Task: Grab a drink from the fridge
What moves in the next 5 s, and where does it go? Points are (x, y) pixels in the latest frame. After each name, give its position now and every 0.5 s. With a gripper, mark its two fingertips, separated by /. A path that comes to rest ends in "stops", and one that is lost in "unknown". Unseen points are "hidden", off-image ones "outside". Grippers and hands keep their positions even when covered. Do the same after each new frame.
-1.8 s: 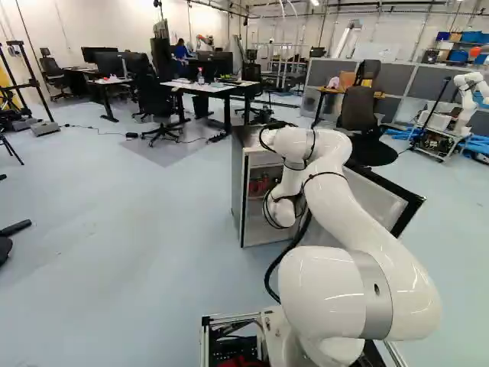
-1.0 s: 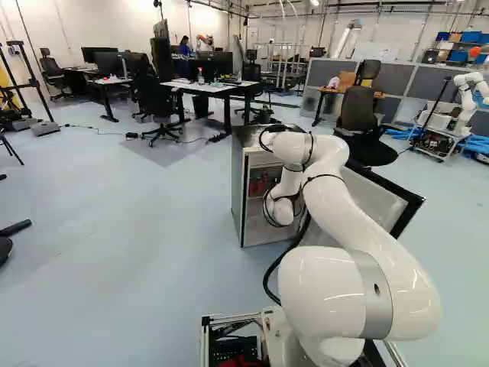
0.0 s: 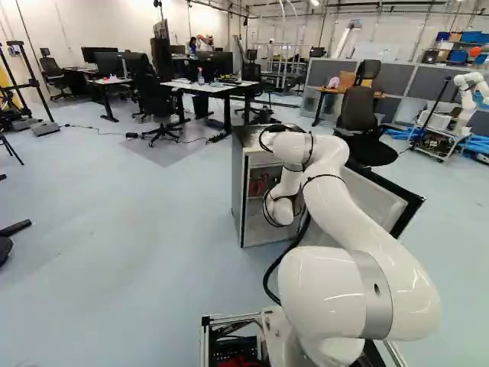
robot's right gripper: (275, 185)/(291, 188) (275, 184)/(291, 187) (273, 183)/(289, 185) (272, 181)/(288, 184) stops

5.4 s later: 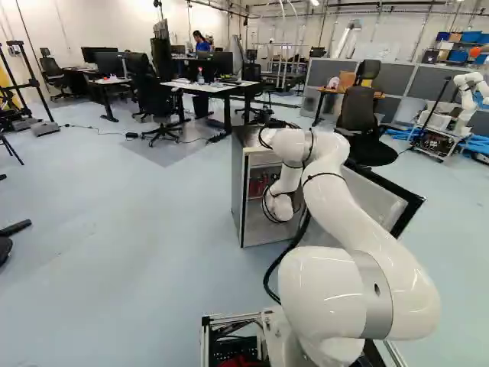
robot's right gripper: (278, 183)/(286, 184) (279, 184)/(288, 185) (280, 184)/(289, 185) (281, 183)/(291, 185) (281, 182)/(291, 184) (280, 180)/(290, 181) (278, 175)/(288, 176) (276, 169)/(287, 170) (276, 162)/(287, 163) (276, 155)/(287, 156) (276, 148)/(287, 149)

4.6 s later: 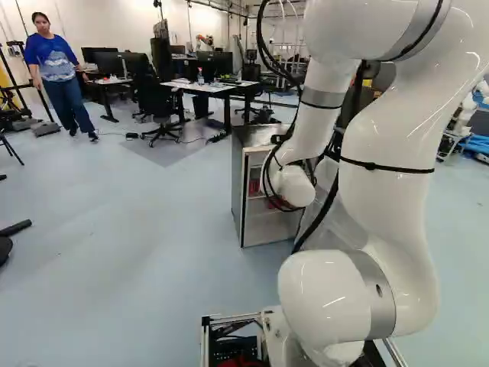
robot's right gripper: (276, 153)/(288, 154) (276, 147)/(287, 148) (275, 141)/(286, 143) (274, 135)/(284, 137) (271, 134)/(282, 135) (270, 133)/(280, 134) (268, 130)/(278, 131) stops

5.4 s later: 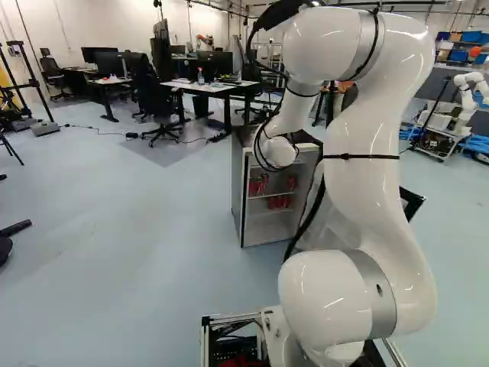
robot's right gripper: (267, 132)/(276, 133) (267, 132)/(276, 133) (267, 132)/(276, 133) (267, 133)/(276, 134) (264, 133)/(279, 134) (260, 134)/(285, 136) (264, 136)/(290, 139) (274, 131)/(302, 135) (287, 125)/(316, 129) (305, 120)/(335, 127) (318, 118)/(349, 128)

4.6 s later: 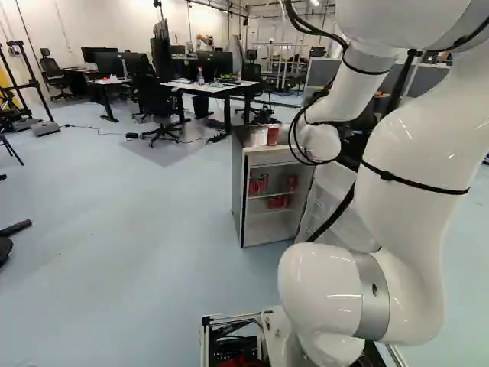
robot's right gripper: (309, 119)/(339, 127) (319, 120)/(350, 129) (326, 129)/(357, 140) (330, 138)/(362, 149) (338, 141)/(370, 152) (347, 139)/(380, 153) (355, 138)/(388, 155) (360, 144)/(391, 162) (366, 147)/(397, 166) (370, 153)/(400, 172) (370, 161)/(398, 180)

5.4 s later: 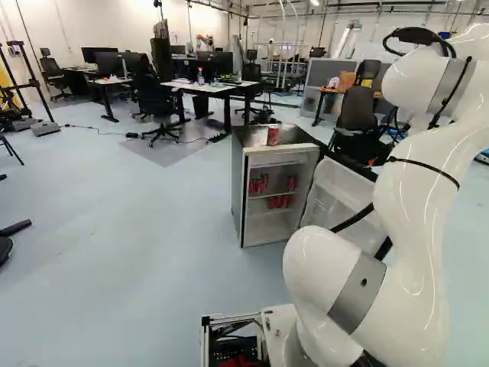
mini fridge door: (353, 216) (353, 216) (353, 216) (352, 216) (349, 217) (344, 218) (337, 219) (327, 220) (317, 220) (309, 219) (300, 218)
robot's right gripper: (369, 166)/(396, 186) (367, 172)/(393, 192) (366, 173)/(392, 194) (363, 177)/(391, 198) (361, 180)/(389, 202) (358, 183)/(386, 206) (353, 186)/(382, 210) (346, 188)/(375, 211) (339, 190)/(369, 213) (331, 192)/(361, 214) (322, 193)/(354, 215)

